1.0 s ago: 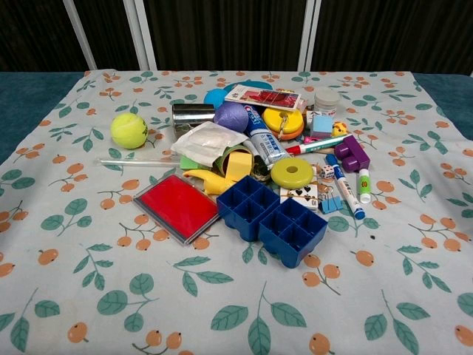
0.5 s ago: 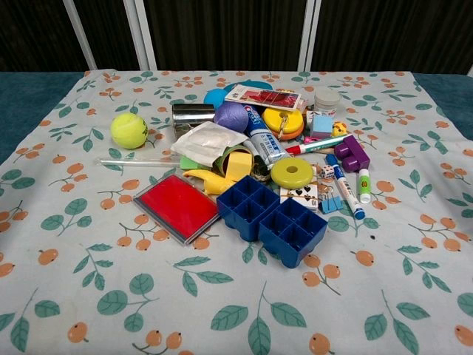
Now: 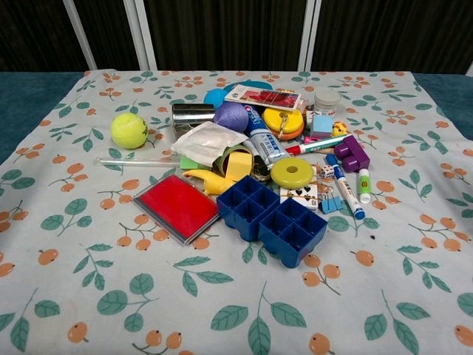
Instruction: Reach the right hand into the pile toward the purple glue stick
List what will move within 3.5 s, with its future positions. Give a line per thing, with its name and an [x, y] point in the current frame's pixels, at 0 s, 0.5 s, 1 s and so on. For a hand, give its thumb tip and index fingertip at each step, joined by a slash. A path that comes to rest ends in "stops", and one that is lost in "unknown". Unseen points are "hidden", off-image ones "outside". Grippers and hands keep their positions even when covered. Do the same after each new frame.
purple toy building block: [353, 154] [353, 154] [353, 154] [353, 154] [353, 154] [352, 150] [365, 137] [378, 115]
black five-fingered robot hand: outside outside [447, 149]/[434, 96] [374, 158]/[370, 119] [356, 159]/[358, 127] [345, 161]/[352, 133] [349, 148]/[357, 125] [360, 127]/[362, 112]

